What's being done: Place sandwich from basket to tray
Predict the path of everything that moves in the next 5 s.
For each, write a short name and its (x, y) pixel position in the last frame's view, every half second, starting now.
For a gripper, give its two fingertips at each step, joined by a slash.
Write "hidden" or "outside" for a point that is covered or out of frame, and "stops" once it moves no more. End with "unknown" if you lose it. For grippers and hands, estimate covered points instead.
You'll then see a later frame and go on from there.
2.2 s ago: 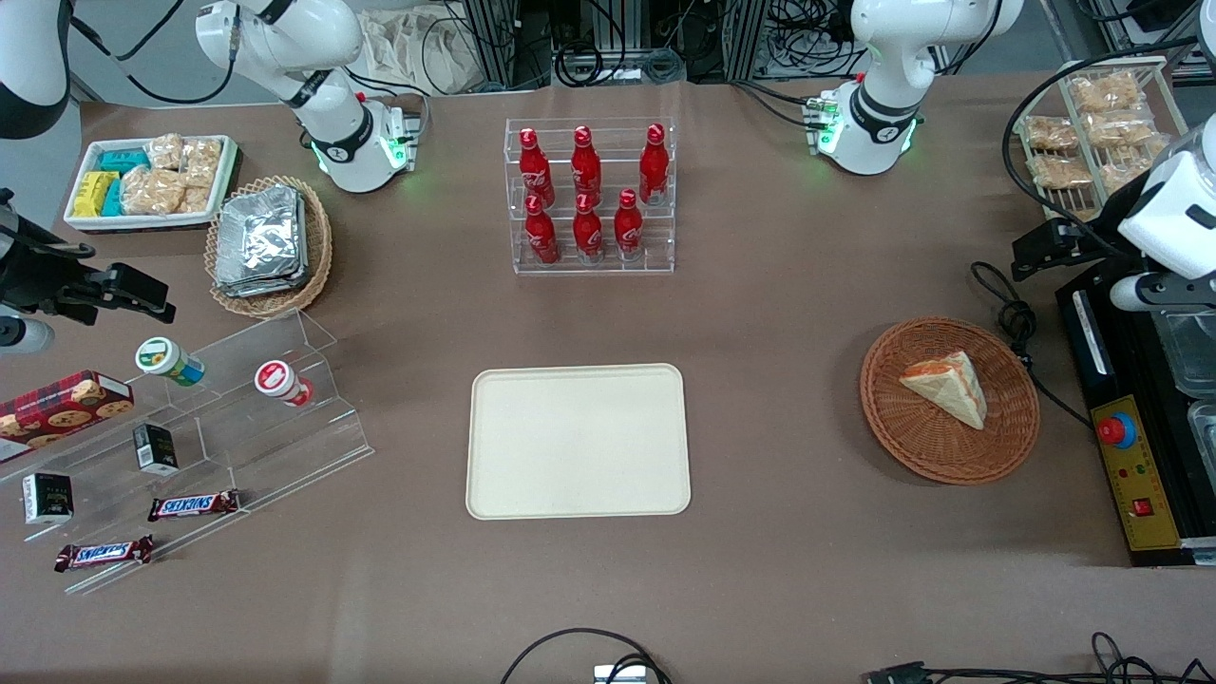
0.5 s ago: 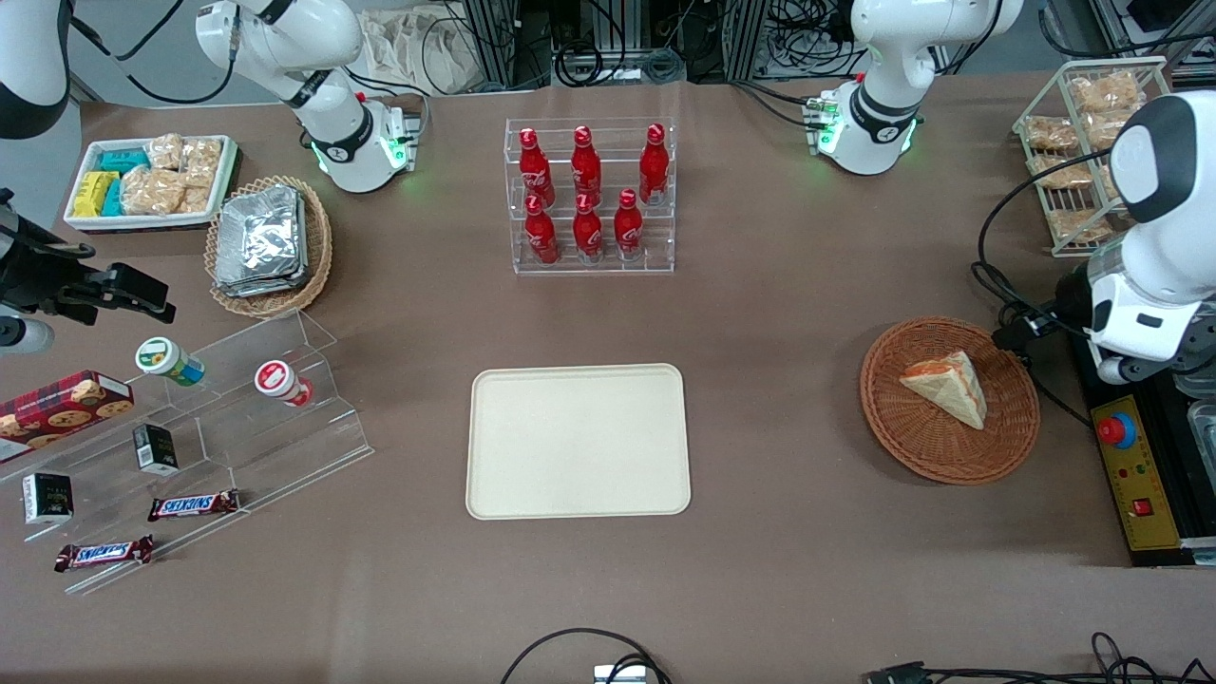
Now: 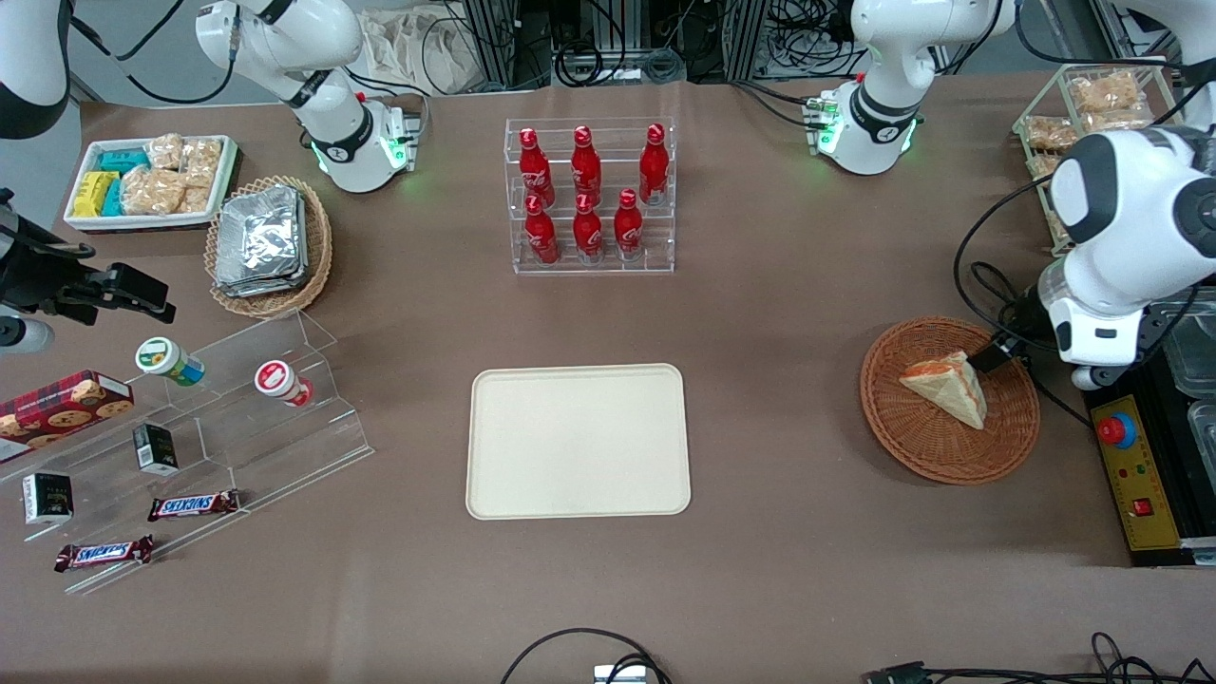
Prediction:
triangular sandwich: (948, 388) (948, 388) (948, 388) (948, 388) (948, 388) (948, 388) (957, 383) (959, 380) (943, 386) (920, 395) (858, 413)
gripper: (974, 362)/(1014, 325) (960, 372)/(993, 334) (949, 388)/(978, 349) (947, 398)/(972, 360) (939, 399)/(962, 361) (938, 395)/(953, 371) (946, 382)/(958, 371) (959, 364)/(972, 361) (937, 368)/(953, 366) (915, 378)/(932, 378) (876, 384)/(895, 385)

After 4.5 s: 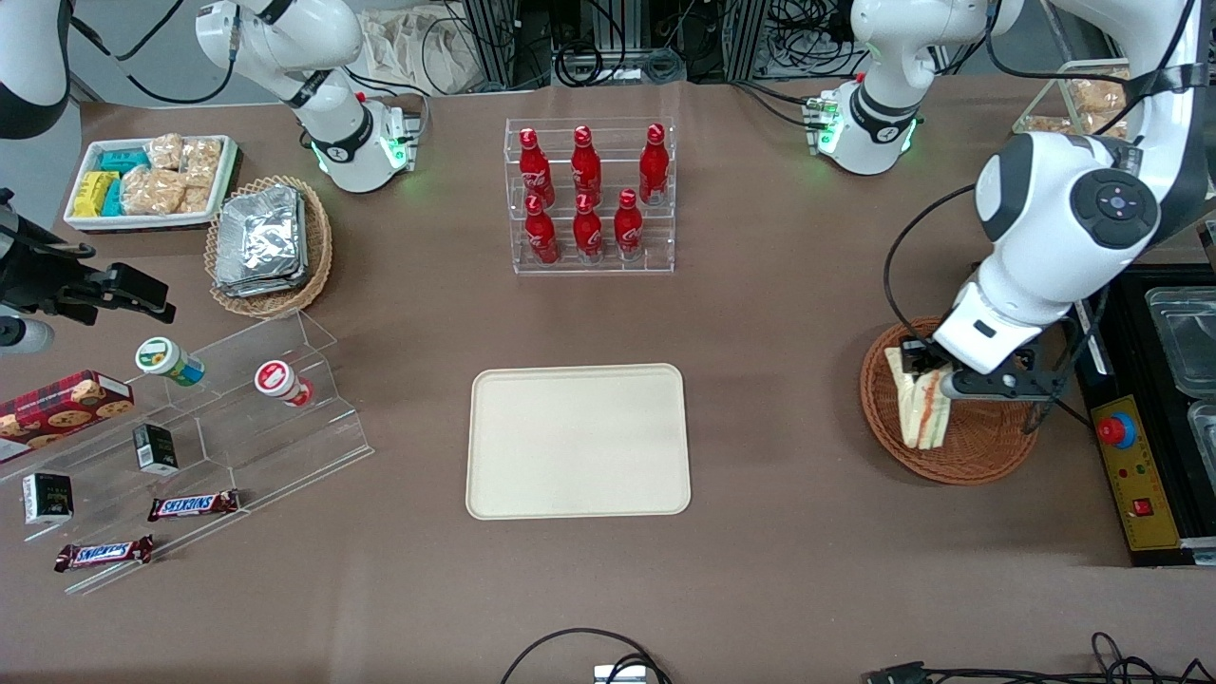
triangular sandwich: (920, 395) (857, 413) (795, 431) (742, 435) (690, 438) (646, 440) stops
gripper: (914, 378)/(931, 378) (875, 384)/(894, 385) (788, 404)/(806, 404) (708, 418)/(725, 417) (659, 423)/(675, 423) (638, 424)/(654, 424) (630, 424)/(646, 425) (617, 423)/(658, 424) (611, 435)/(664, 432) (663, 457)/(722, 443) (756, 469)/(819, 447)

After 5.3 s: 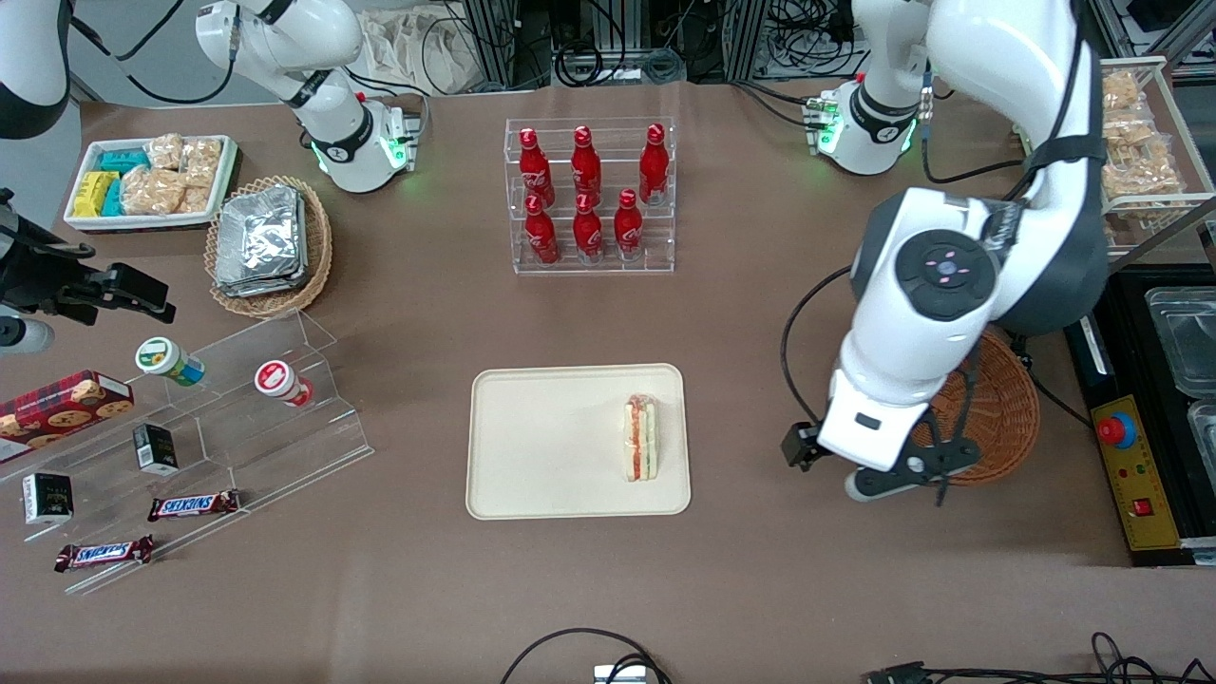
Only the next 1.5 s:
gripper: (805, 465)/(871, 444) (831, 456)/(900, 436) (930, 426)/(1004, 409) (980, 366)/(1060, 357)

